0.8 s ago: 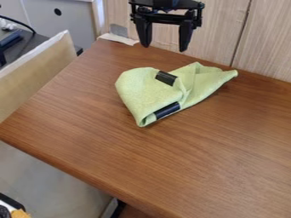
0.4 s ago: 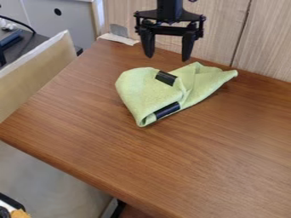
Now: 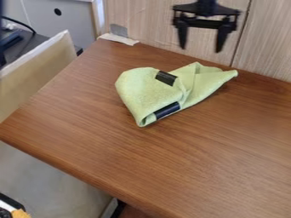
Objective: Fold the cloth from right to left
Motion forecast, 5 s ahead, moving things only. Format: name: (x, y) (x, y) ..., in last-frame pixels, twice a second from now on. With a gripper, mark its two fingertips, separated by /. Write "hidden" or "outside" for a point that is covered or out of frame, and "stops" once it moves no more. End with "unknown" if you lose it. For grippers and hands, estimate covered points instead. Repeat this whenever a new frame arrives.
light green cloth with black tape: (167, 90) (167, 90) (168, 90) (167, 91) (168, 89) (169, 87) (169, 86) (166, 85) (162, 91) (155, 94) (152, 99)
black robot gripper: (183, 49)/(217, 52) (211, 63)/(243, 68) (219, 74)/(245, 80) (222, 85)/(236, 89) (224, 80)/(233, 84) (224, 74)/(231, 76) (219, 63)/(226, 66) (209, 44)/(217, 47) (186, 50)/(195, 53) (164, 63)/(174, 67) (142, 85)/(151, 88)

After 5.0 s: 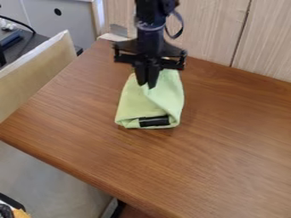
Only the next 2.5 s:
light green cloth with black tape: (152, 99) (151, 102) (151, 102) (153, 103) (158, 104) (161, 100)
black robot gripper: (142, 85)/(151, 88) (140, 108)/(150, 110) (137, 111)/(150, 113) (131, 110)/(156, 114) (134, 108)/(163, 113) (139, 83)/(170, 90)

